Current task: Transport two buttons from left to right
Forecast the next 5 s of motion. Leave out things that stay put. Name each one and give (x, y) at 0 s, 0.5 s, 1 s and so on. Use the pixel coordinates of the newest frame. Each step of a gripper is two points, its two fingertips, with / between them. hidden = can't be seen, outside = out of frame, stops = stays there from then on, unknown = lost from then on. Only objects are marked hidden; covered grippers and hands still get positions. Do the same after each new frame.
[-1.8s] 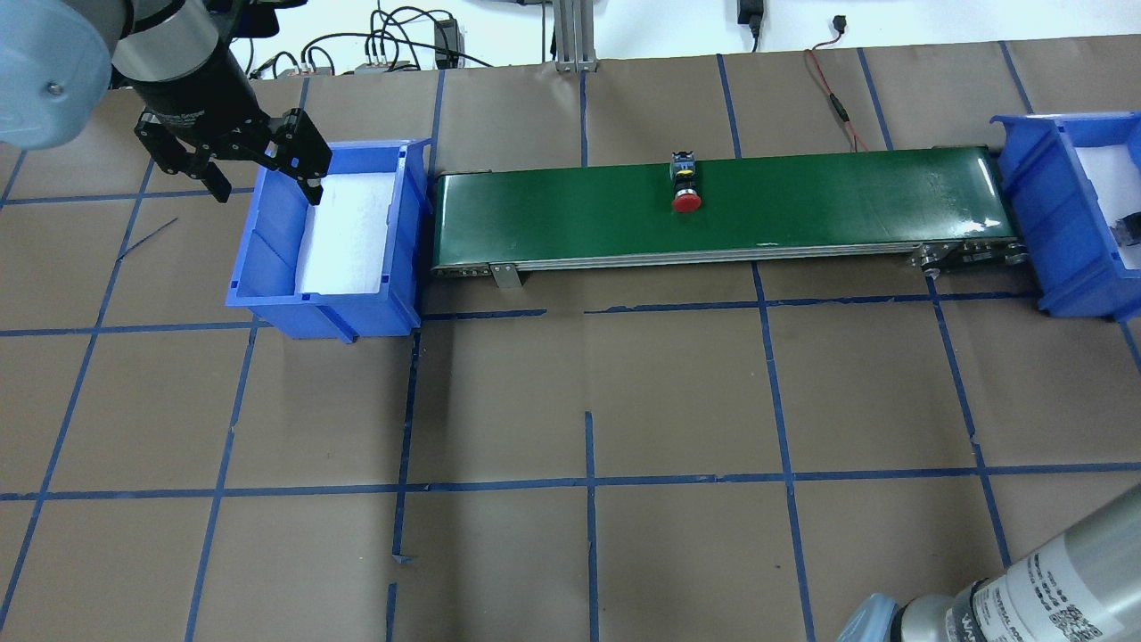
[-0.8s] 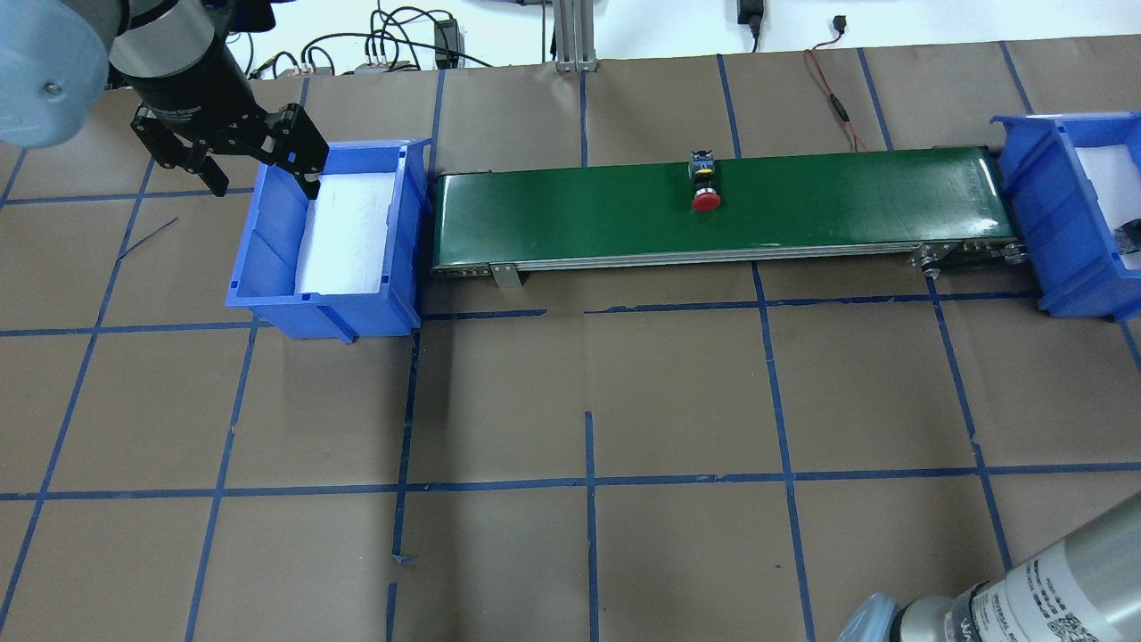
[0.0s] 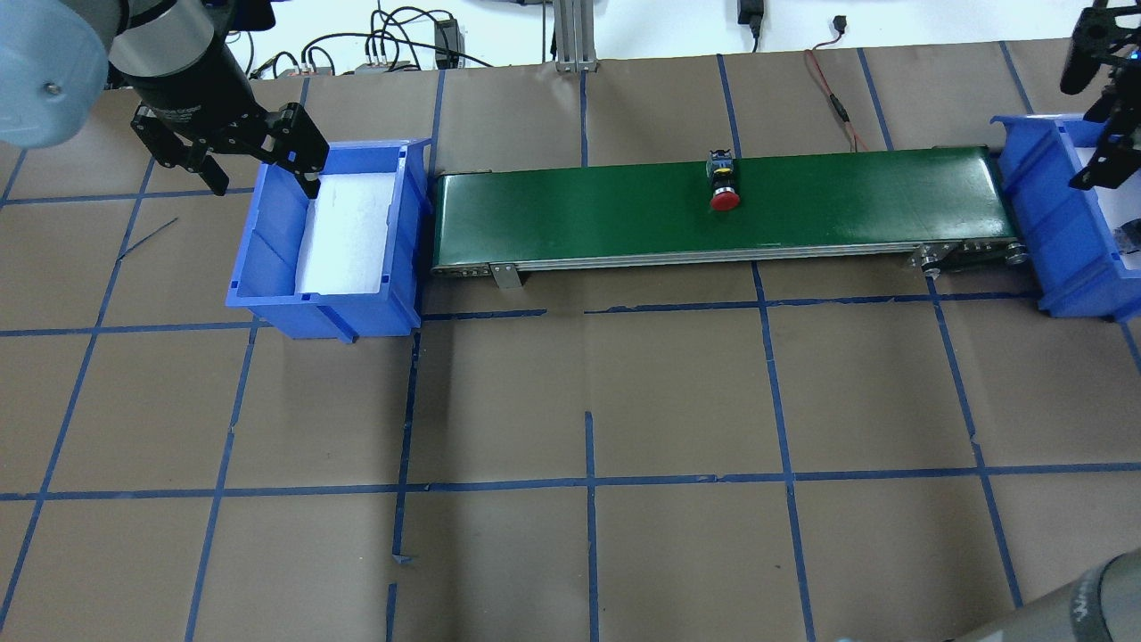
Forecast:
red push button with black body: (722, 180) (732, 180) (743, 179) (753, 178) (764, 178) (774, 178) (781, 175) (833, 155) (963, 143) (1079, 159) (1122, 167)
robot's right gripper: (1083, 182)/(1098, 120) (954, 168)/(1012, 131) (882, 139)/(952, 131) (797, 144)/(865, 144) (768, 168)/(834, 169) (756, 172)/(817, 172) (768, 171)/(797, 171) (803, 144)/(826, 143) (965, 127)/(993, 128) (1081, 146)/(1111, 147) (1123, 159)/outside

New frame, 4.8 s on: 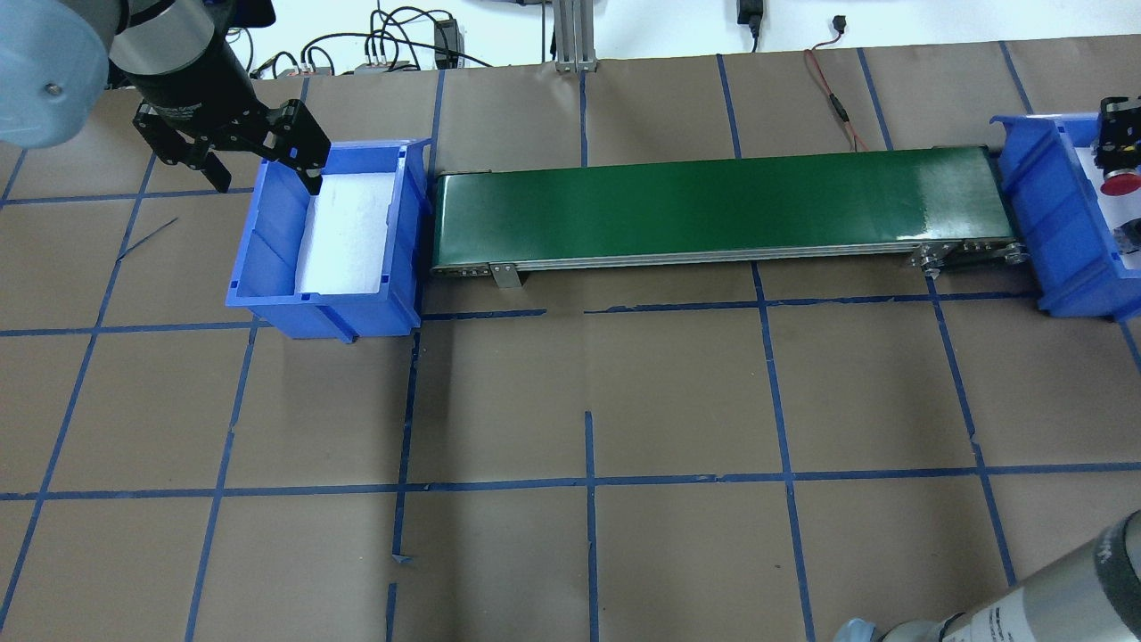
red push button with black body: (1118, 168) (1126, 166) (1133, 165) (1134, 169) (1126, 178) (1118, 187) (1113, 191) stops
robot's right gripper: (1110, 153)/(1139, 154) (1131, 163)/outside (1135, 165)/outside outside outside (1125, 197)/(1123, 176) (1119, 200)/(1115, 178) (1136, 202)/(1125, 142) outside outside outside

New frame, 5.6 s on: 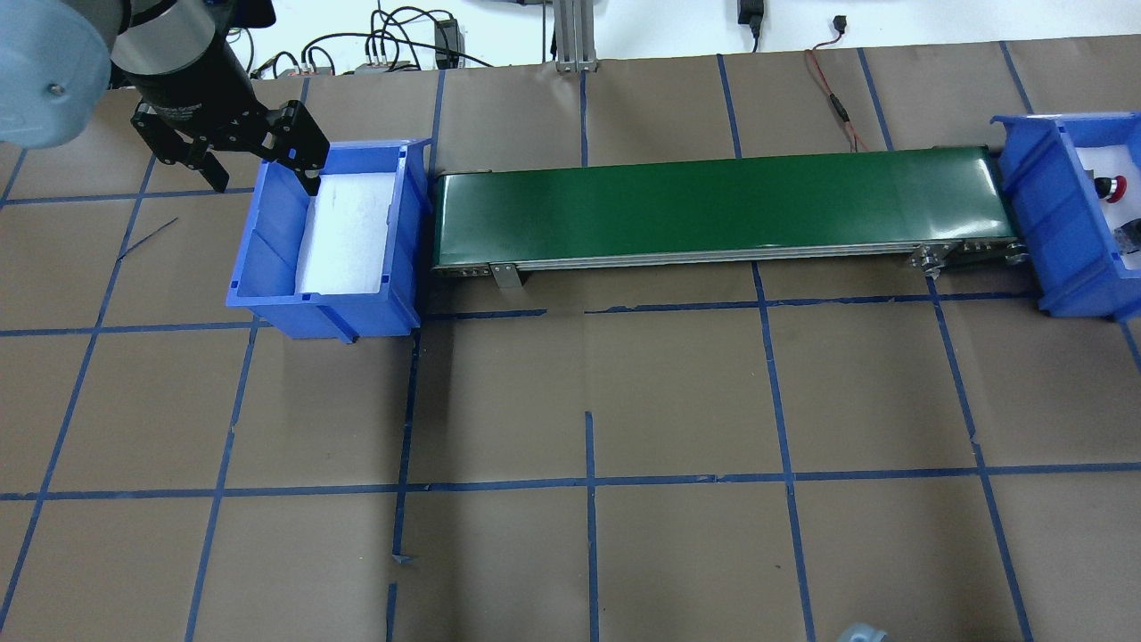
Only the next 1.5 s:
robot's right gripper: outside (966, 150)/(1050, 111) (811, 159)/(906, 143) (792, 144)/(891, 151)

